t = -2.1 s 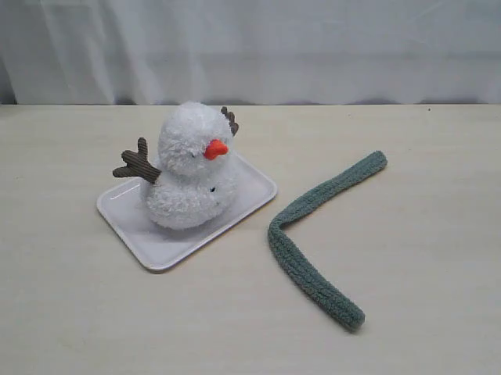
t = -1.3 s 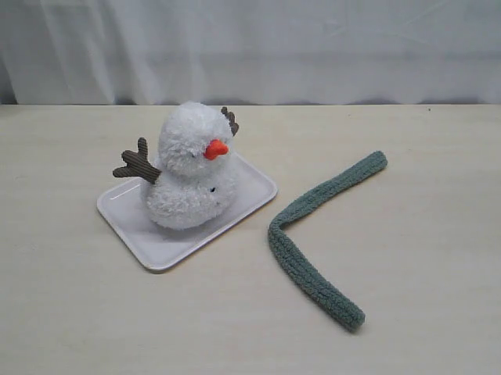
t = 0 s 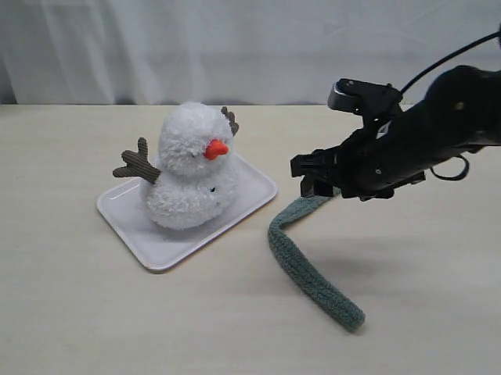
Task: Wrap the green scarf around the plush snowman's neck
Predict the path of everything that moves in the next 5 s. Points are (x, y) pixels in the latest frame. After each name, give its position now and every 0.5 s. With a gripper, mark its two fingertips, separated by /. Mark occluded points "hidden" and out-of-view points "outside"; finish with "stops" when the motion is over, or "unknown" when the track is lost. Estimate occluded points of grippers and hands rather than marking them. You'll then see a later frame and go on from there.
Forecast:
green scarf: (318, 237) (318, 237) (318, 237) (319, 237) (334, 258) (325, 229) (316, 201) (237, 165) (210, 159) (203, 157) (201, 156)
robot's right gripper: (302, 191)/(342, 193) (275, 207)/(311, 216) (273, 208)/(307, 219) (284, 211)/(300, 216) (309, 216)/(312, 216) (271, 149)/(274, 147) (286, 158)/(288, 154) (210, 135)/(209, 131) (171, 94)/(169, 91) (188, 96)/(187, 93) (190, 100)/(188, 93)

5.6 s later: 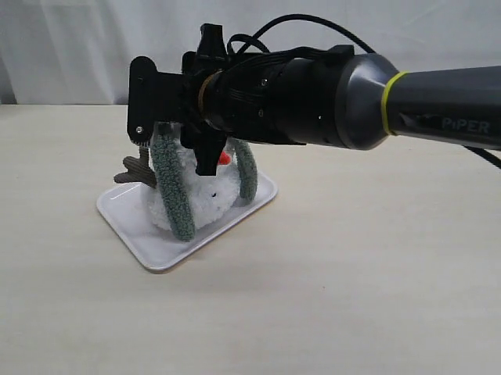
green scarf: (199, 155) (196, 152) (196, 152) (196, 151) (195, 150) (195, 150) (197, 151) (205, 157) (244, 167) (275, 178) (280, 178)
white plush snowman: (191, 173) (189, 170) (189, 170) (189, 169) (189, 169) (190, 169) (191, 170) (198, 175) (235, 185) (264, 198) (269, 198)
white rectangular tray: (186, 206) (186, 206) (186, 206) (186, 206) (185, 206) (185, 206) (187, 207) (196, 212) (232, 221) (262, 232) (268, 232)
robot's right gripper: (189, 129)/(191, 81) (201, 122)/(217, 73) (259, 144)/(298, 135) (265, 194)/(293, 194) (263, 177)/(289, 180) (262, 183)/(288, 186) (273, 186)/(277, 187) (279, 197)/(283, 198) (322, 216)/(327, 217) (357, 236)/(361, 239) (358, 238)/(364, 241)

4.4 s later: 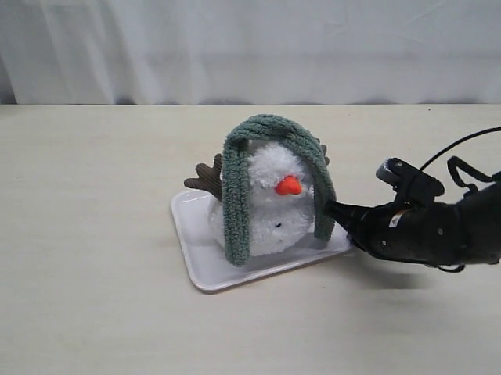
robot's right gripper: (352, 235)/(356, 237) (359, 238)/(363, 240) (341, 235)/(368, 245) (358, 207)/(387, 210) (360, 196)/(382, 193) (381, 177)/(404, 170) (290, 121)/(323, 97) (269, 140)/(295, 107) (263, 148)/(288, 103) (265, 122)/(267, 116) (245, 124)/(245, 121)

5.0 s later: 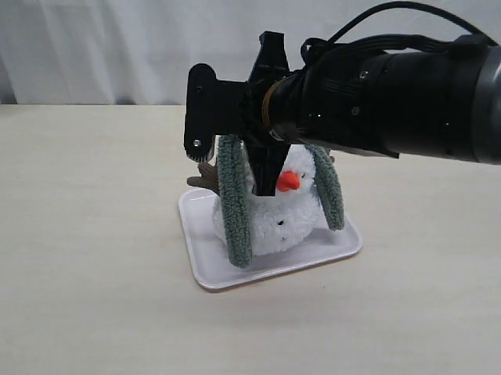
green scarf: (276, 178) (281, 188) (285, 193) (283, 189) (283, 189) (282, 190) (282, 191) (282, 191) (286, 192) (285, 190) (283, 188)
white plush snowman: (266, 195) (273, 199) (277, 204) (277, 200) (277, 198) (278, 198) (278, 198) (277, 198) (281, 199) (280, 197) (279, 195)
robot's right gripper: (243, 122)/(243, 119) (255, 144)/(255, 140) (257, 160)/(257, 129) (248, 122)/(265, 92) (234, 129)/(237, 127) (246, 172)/(249, 170) (247, 141)/(250, 139) (240, 154)/(243, 152) (247, 171)/(249, 169) (247, 154)/(252, 150) (309, 120)/(339, 106)

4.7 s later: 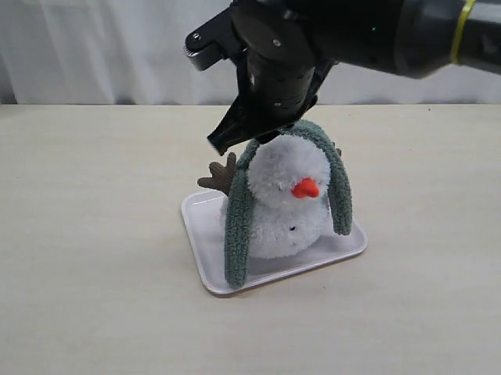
green scarf: (283, 188) (283, 188) (283, 188) (283, 188) (283, 188) (283, 188) (284, 187) (284, 186) (284, 170) stops
white plush snowman: (279, 195) (279, 195) (279, 195) (279, 195) (279, 195) (279, 195) (280, 195) (280, 194) (284, 177) (286, 173) (286, 173)
white rectangular tray: (272, 234) (272, 234) (272, 234) (272, 234) (272, 234) (272, 234) (273, 233) (273, 232) (280, 214) (283, 209) (283, 209)
robot's right gripper: (259, 136)/(281, 118) (310, 130)/(340, 118) (366, 186)/(395, 185) (367, 224)/(392, 224) (346, 215)/(368, 215) (348, 221)/(369, 220) (347, 224)/(366, 223) (350, 226)/(356, 226) (356, 231)/(362, 233) (359, 237)/(365, 239) (342, 235)/(372, 241)

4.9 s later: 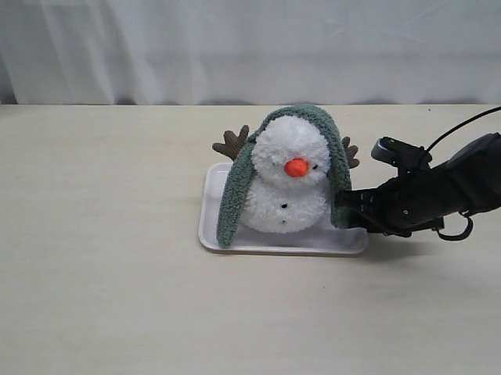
green scarf: (285, 166) (285, 166) (285, 166) (285, 166) (285, 166) (285, 167) (286, 168) (285, 171) (285, 174) (285, 176) (286, 179)
robot's right gripper: (346, 236)/(371, 242) (355, 206)/(387, 207) (326, 130)/(359, 121) (333, 147)/(363, 134) (325, 135)/(349, 124) (324, 134)/(337, 127) (327, 133)/(329, 132) (322, 160)/(325, 159) (329, 120)/(332, 119) (293, 107)/(295, 107) (284, 127)/(286, 126)

